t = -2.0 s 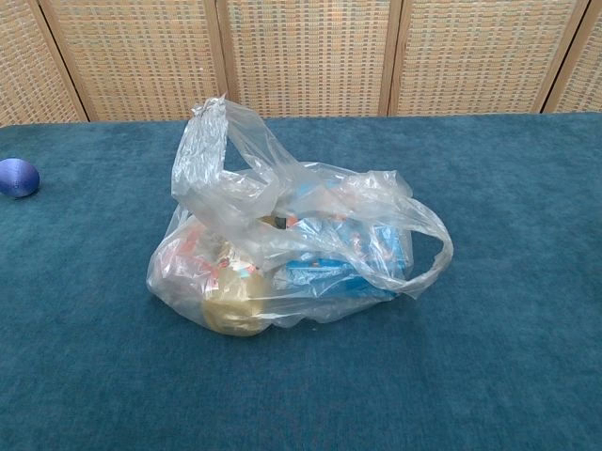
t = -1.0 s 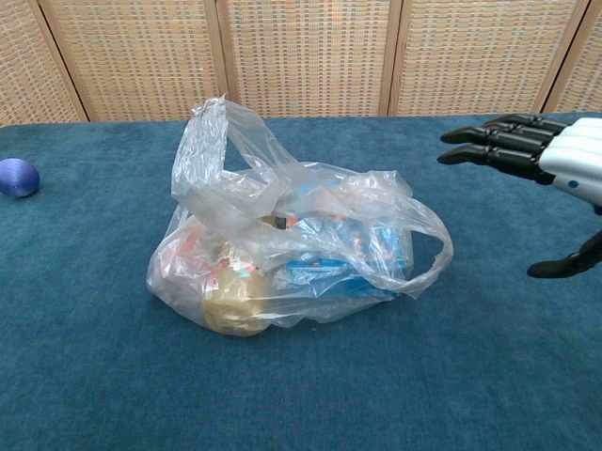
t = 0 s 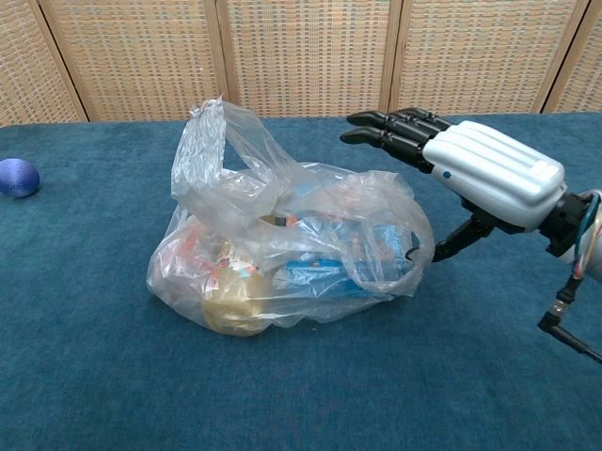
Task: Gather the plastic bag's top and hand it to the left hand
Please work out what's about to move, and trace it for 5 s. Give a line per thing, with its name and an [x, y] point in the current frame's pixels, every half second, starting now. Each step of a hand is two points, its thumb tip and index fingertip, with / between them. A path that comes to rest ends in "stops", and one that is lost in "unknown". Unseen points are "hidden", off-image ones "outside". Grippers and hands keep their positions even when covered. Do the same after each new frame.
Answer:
clear plastic bag of groceries: [286, 231] [281, 231] [280, 231] [280, 229] [282, 222] [286, 215] [288, 212] [289, 210] [290, 210] [291, 206] [295, 204]
left robot hand: outside outside outside outside outside outside [0, 150]/[13, 123] [38, 181]/[81, 150] [99, 189]/[160, 160] [151, 152]/[213, 128] [200, 96]/[256, 86]
right robot hand: [406, 255]/[340, 138] [360, 242]/[316, 111] [326, 220]/[313, 89] [325, 161]/[340, 45] [332, 90]/[363, 0] [352, 62]/[383, 0] [370, 56]/[399, 0] [381, 55]/[410, 0] [386, 54]/[416, 0] [391, 52]/[422, 0] [389, 50]/[420, 0]

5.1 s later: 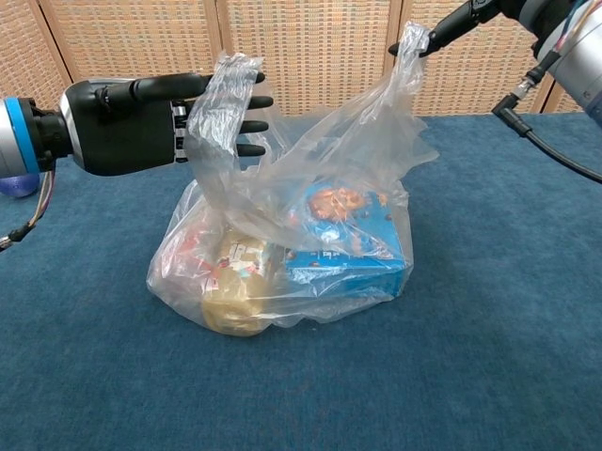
clear plastic bag of groceries: [296, 204] [300, 200] [303, 196] [306, 194] [309, 195] [310, 195] [309, 191] [309, 189] [309, 189] [308, 186] [307, 184]
left robot hand: [210, 84]/[264, 77] [242, 67]/[298, 68] [272, 51]/[327, 57] [302, 18]/[357, 48] [336, 8]/[384, 52] [353, 9]/[397, 44] [357, 0]/[404, 25] [376, 0]/[421, 21] [398, 0]/[442, 20] [418, 0]/[463, 8] [420, 0]/[472, 2]
right robot hand: [388, 50]/[420, 0] [384, 38]/[415, 0] [381, 25]/[413, 0] [373, 13]/[405, 0] [366, 2]/[401, 0] [366, 0]/[401, 0] [361, 0]/[398, 0] [361, 0]/[398, 0] outside outside outside

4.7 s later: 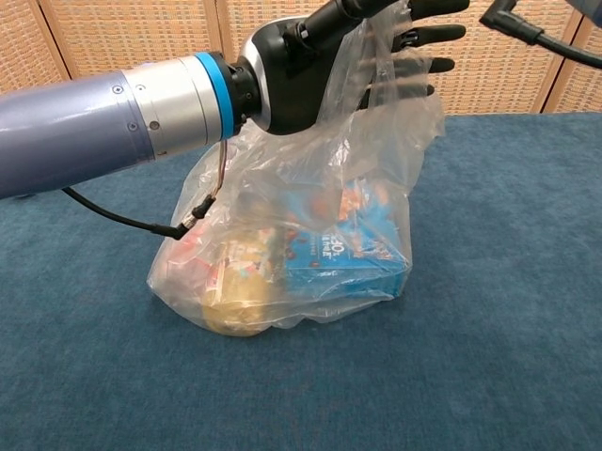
clear plastic bag of groceries: [307, 185] [307, 183] [308, 180] [309, 178] [310, 177] [310, 175] [310, 174] [310, 173] [311, 169] [313, 164] [315, 162]
left robot hand: [420, 0]/[469, 3] [420, 0]/[473, 1] [427, 0]/[487, 0] [437, 0]/[501, 0] [438, 0]/[501, 0] [441, 0]/[505, 0] [438, 0]/[501, 0] [438, 0]/[501, 0] [438, 0]/[511, 0] [448, 0]/[528, 0] [440, 0]/[520, 0]

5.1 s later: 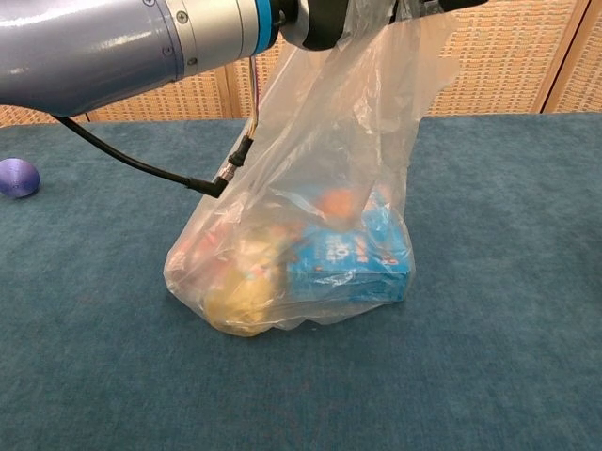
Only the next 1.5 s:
clear plastic bag of groceries: [315, 162] [311, 160] [308, 154] [357, 137]
left robot hand: [437, 0]/[517, 0] [414, 0]/[480, 0] outside outside

